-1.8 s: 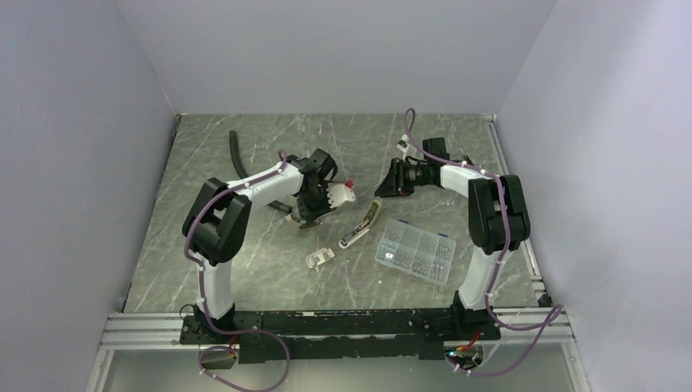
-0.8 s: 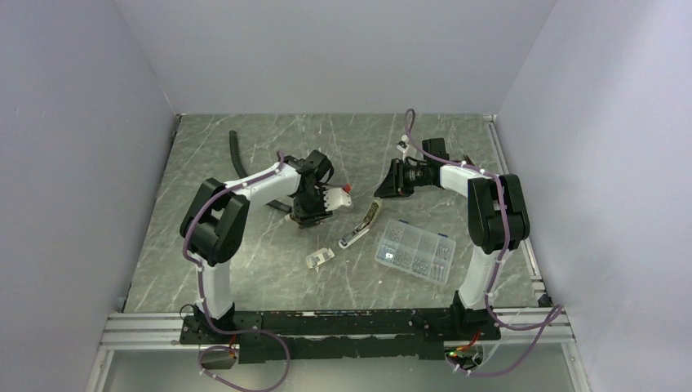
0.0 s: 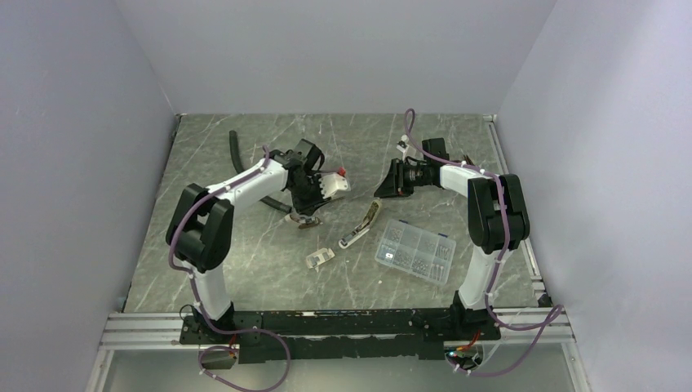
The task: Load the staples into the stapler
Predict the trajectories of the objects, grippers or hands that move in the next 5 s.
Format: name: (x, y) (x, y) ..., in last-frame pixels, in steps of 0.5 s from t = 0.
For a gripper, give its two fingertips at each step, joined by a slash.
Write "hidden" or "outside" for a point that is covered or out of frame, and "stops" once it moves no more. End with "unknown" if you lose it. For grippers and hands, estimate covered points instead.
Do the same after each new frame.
robot's left gripper: (311, 209)/(312, 215) (313, 214)/(315, 218) (314, 220)/(315, 220) (315, 218)/(315, 218) (314, 214)/(314, 214) (305, 215)/(305, 215) (285, 258)/(285, 258) (295, 248)/(295, 248) (306, 230)/(306, 230) (280, 262)/(280, 264) (283, 236)/(285, 259)

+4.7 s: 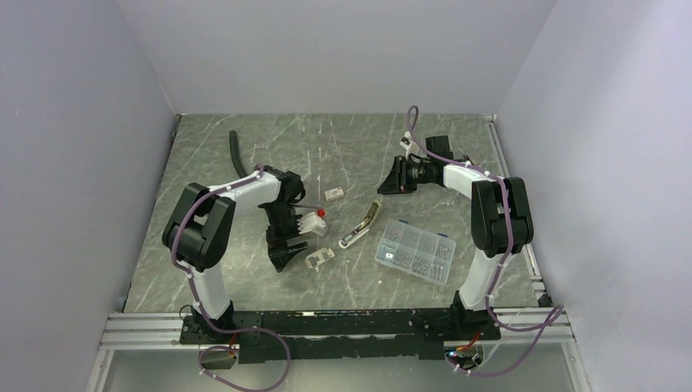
robot's left gripper: (279, 250)/(281, 270) (285, 225)/(287, 251) (280, 222)/(283, 251) (284, 217)/(286, 247) (284, 219)/(286, 248) (275, 214)/(281, 243) (248, 198)/(266, 222) (234, 187)/(259, 205) (233, 187)/(258, 204) (234, 187)/(259, 204) (271, 185)/(286, 204)
robot's right gripper: (378, 191)/(382, 192) (382, 181)/(386, 180) (344, 197)/(347, 192) (298, 223)/(300, 218) (280, 223)/(282, 219) (285, 229)/(288, 226) (315, 243)/(319, 236) (315, 261)/(319, 255) (313, 258)/(318, 253) (312, 257)/(316, 250) (318, 201)/(324, 197)

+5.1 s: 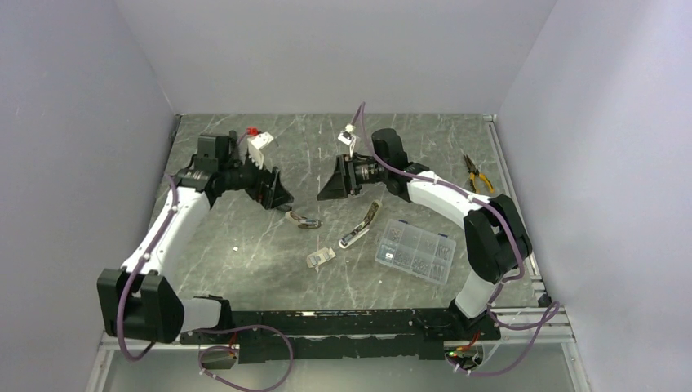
robot's left gripper: (277, 182)/(293, 198) (304, 184)/(318, 194) (316, 180)/(332, 189) (309, 173)/(328, 181) (270, 159)/(291, 169) (231, 153)/(259, 164) (220, 157)/(251, 166) stops
robot's right gripper: (317, 197)/(323, 195) (316, 190)/(322, 189) (320, 186)/(327, 186) (331, 182)/(341, 181) (326, 206)/(337, 198) (309, 256)/(315, 246) (314, 261)/(320, 253) (315, 259)/(319, 252) (315, 261)/(319, 254) (314, 263)/(318, 253) (312, 266)/(313, 256)

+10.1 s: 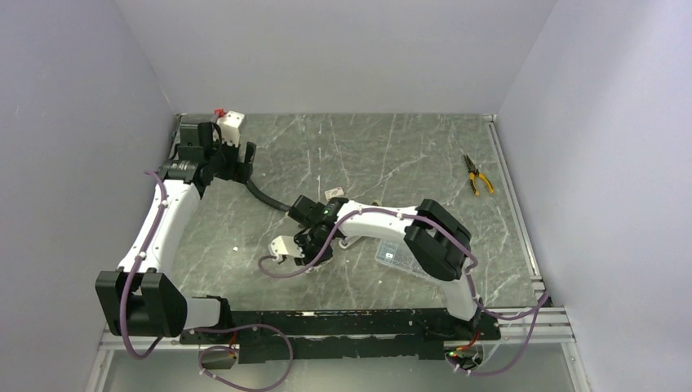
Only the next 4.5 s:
robot's left gripper: (222, 161)/(252, 170) (230, 165)/(258, 174) (226, 161)/(255, 171) (228, 165)/(256, 174) (231, 165)/(259, 176) (239, 168)/(265, 180) (247, 172)/(271, 185) stops
robot's right gripper: (315, 265)/(313, 261) (311, 244)/(312, 240) (323, 225)/(325, 223) (327, 228)/(330, 225) (326, 230)/(332, 225) (329, 232)/(335, 226) (329, 232)/(328, 223) (330, 234)/(325, 224) stops

